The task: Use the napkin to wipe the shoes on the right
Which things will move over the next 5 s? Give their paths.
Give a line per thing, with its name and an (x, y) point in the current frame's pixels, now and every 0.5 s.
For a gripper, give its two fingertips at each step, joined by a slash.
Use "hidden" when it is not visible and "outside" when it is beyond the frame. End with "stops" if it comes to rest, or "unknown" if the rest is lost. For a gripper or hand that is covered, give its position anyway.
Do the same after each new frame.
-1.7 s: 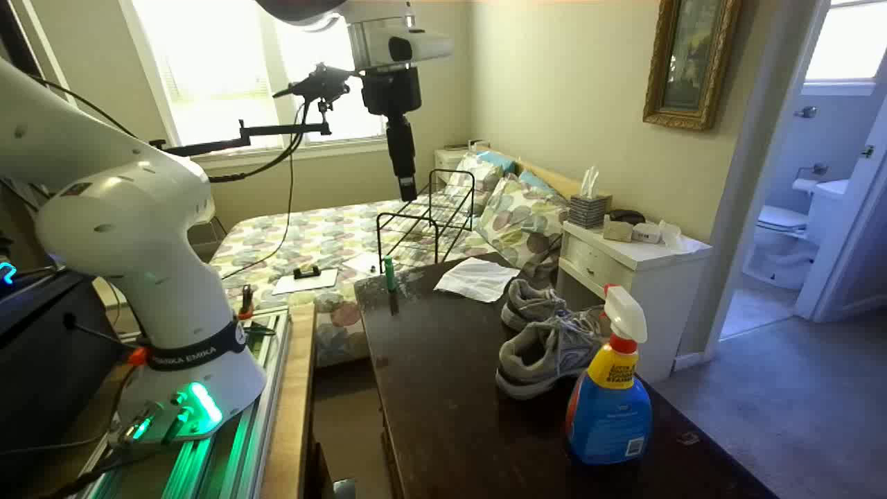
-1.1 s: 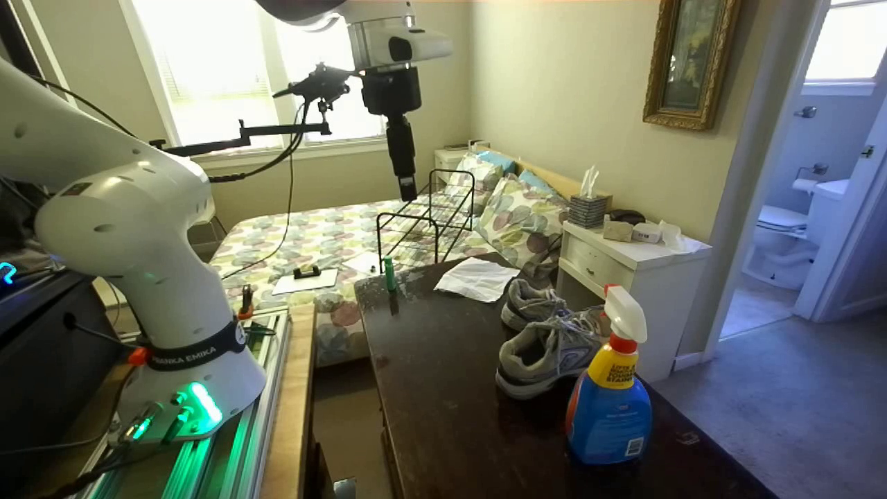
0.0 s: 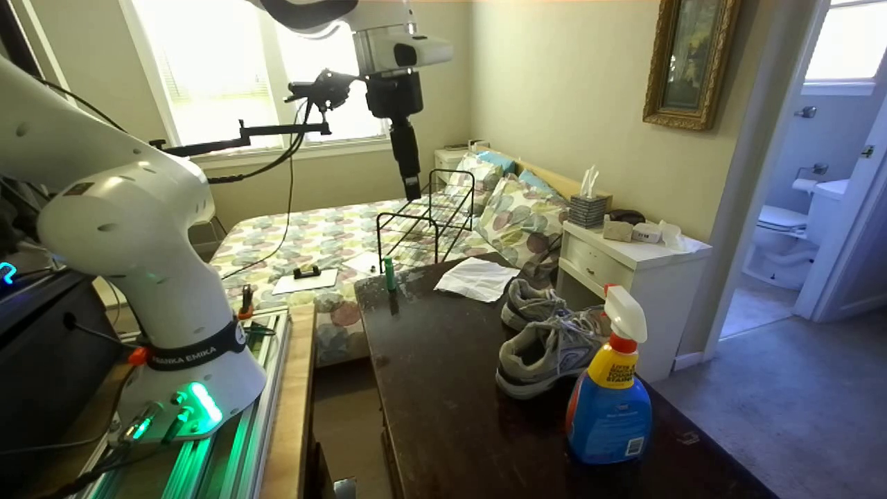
white napkin: (477, 279) (477, 279) (477, 279) (477, 279) (477, 279) (477, 279) (477, 279) (478, 278) (480, 278) (483, 276) (496, 270)
gripper: (415, 199)/(411, 182) (427, 218)/(418, 206) (439, 235)/(431, 224) (442, 235)/(433, 224) (434, 243)/(419, 233) (460, 261)/(444, 251) (463, 263)/(447, 253) (470, 276)/(455, 264) (479, 287)/(465, 274) (478, 281)/(470, 275) (475, 279)/(474, 279)

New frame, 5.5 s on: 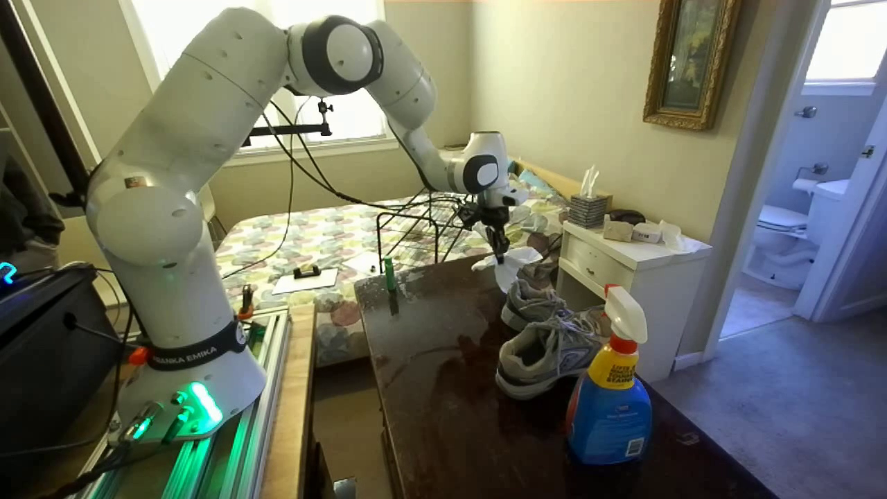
white napkin: (507, 265) (506, 266) (533, 272) (570, 300) (582, 327) (568, 330) (566, 324) (556, 322) (547, 316) (546, 304) (550, 318)
gray sneaker: (553, 356) (553, 356) (553, 356) (553, 356) (553, 356) (548, 354) (551, 355) (544, 359) (538, 362) stops
gripper: (499, 264)/(499, 263) (504, 265)/(504, 265) (521, 269)/(522, 269) (586, 288)/(586, 287) (590, 326)/(590, 326) (569, 329)/(569, 329) (572, 321)/(572, 321) (560, 328)/(560, 328) (550, 310)/(550, 309) (540, 298)/(540, 298) (555, 324)/(555, 323)

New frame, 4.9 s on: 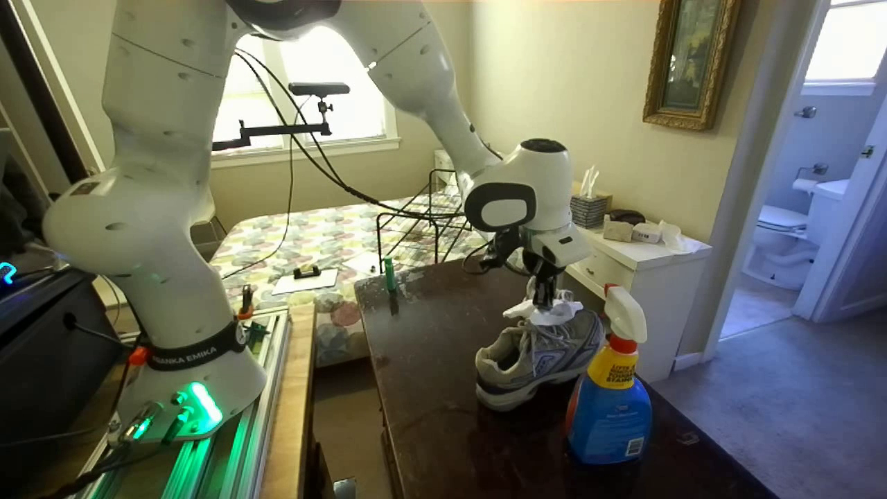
white napkin: (545, 312) (550, 333) (516, 337) (523, 326) (534, 314) (561, 317) (557, 328) (543, 326) (544, 328) (552, 341) (551, 341)
gray sneaker: (538, 362) (537, 380) (529, 388) (529, 388) (529, 388) (529, 388) (527, 388) (524, 388) (524, 388) (529, 392) (532, 395)
gray sneaker: (553, 309) (553, 314) (563, 318) (563, 317) (563, 317) (563, 319) (562, 320) (561, 320) (561, 321) (565, 325) (569, 328)
gripper: (546, 316)/(547, 316) (557, 342)/(557, 341) (507, 352)/(507, 352) (521, 320)/(521, 320) (529, 309)/(529, 309) (554, 316)/(554, 316) (548, 337)/(548, 337) (530, 325)/(530, 325) (531, 330)/(531, 330) (542, 357)/(542, 356) (533, 361)/(533, 360)

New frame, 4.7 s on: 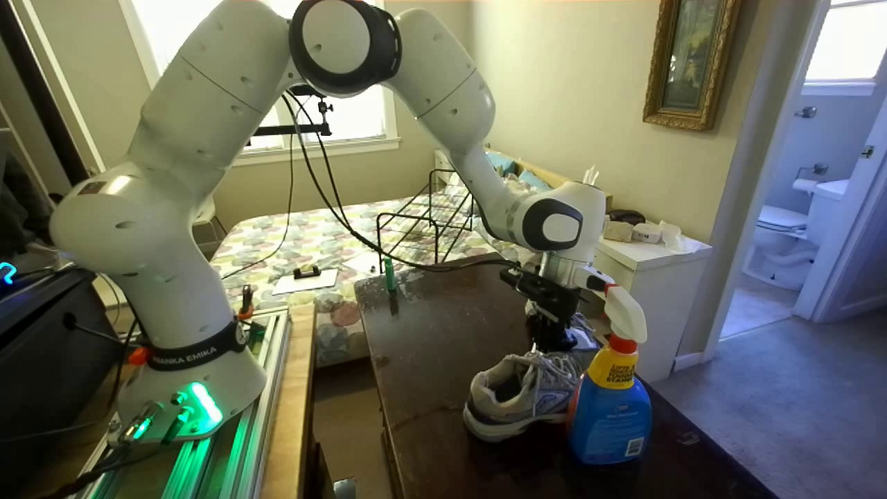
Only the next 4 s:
white napkin: (557, 349) (546, 334) (535, 318) (539, 323) (552, 341) (518, 293) (495, 277) (488, 280) (485, 282)
gray sneaker: (568, 328) (571, 327) (573, 325) (580, 327) (589, 331) stops
gripper: (541, 370)/(541, 370) (521, 338)/(521, 337) (513, 307)/(513, 307) (553, 327)/(552, 327) (549, 348)/(549, 348) (506, 288)/(506, 287) (480, 275)/(479, 275) (476, 279)/(474, 277) (503, 263)/(489, 250)

